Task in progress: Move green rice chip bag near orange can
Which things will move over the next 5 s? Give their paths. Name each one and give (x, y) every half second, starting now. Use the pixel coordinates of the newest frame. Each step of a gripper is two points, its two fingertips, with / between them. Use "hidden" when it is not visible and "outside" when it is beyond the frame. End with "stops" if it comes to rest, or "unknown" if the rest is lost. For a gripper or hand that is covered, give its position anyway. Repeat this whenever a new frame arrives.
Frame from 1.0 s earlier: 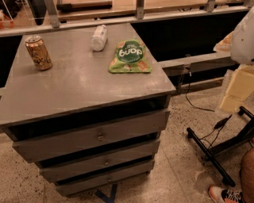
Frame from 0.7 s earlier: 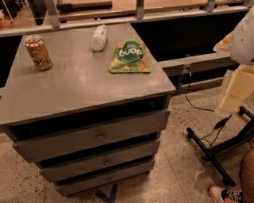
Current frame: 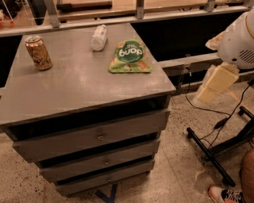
robot gripper with tan fingers: (197, 102)/(206, 44) (181, 97)/(196, 49) (166, 92)/(186, 53) (159, 79)/(178, 48) (153, 78)/(175, 48) (146, 78)/(170, 50) (136, 76)/(161, 51) (128, 74)/(153, 51) (123, 72)/(146, 50) (124, 68)/(144, 50) (125, 64)/(139, 51)

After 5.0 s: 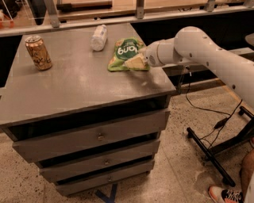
green rice chip bag: (128, 55) (125, 55) (122, 55) (118, 57) (112, 60) (103, 62) (92, 62) (83, 61) (76, 61) (72, 60) (71, 61)
robot gripper with tan fingers: (125, 64)/(139, 51) (125, 61)/(135, 51) (125, 59)/(132, 50) (123, 57)/(128, 49) (117, 57)/(121, 49) (108, 57)/(112, 49) (97, 57)/(101, 49) (88, 57)/(92, 49) (81, 56)/(85, 49) (78, 56)/(82, 48) (76, 56)/(80, 48)

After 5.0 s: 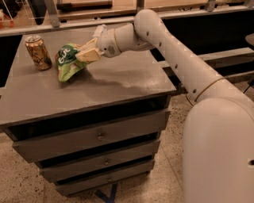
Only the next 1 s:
robot gripper with tan fingers: (76, 56)/(80, 48) (78, 63)/(85, 45) (89, 66)/(104, 34)

